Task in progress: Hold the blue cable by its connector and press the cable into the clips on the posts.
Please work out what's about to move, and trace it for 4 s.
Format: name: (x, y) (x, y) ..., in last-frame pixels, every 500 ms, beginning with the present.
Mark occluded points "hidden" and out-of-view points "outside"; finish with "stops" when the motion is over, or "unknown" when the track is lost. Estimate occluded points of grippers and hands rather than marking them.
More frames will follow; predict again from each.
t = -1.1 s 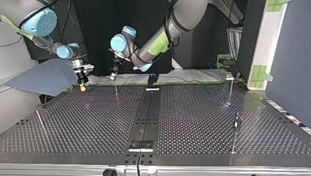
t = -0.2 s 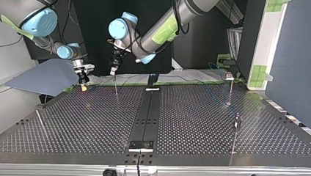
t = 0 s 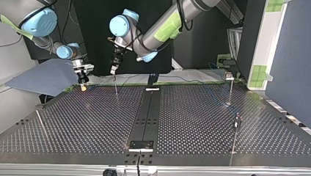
blue cable: (168, 76) (167, 77) (164, 77) (162, 78) (160, 78) stops
robot's left gripper: (114, 71) (115, 70) (116, 67) (119, 62) (126, 54) (132, 49) stops
robot's right gripper: (87, 88) (85, 89) (81, 90) (75, 93) (71, 99) stops

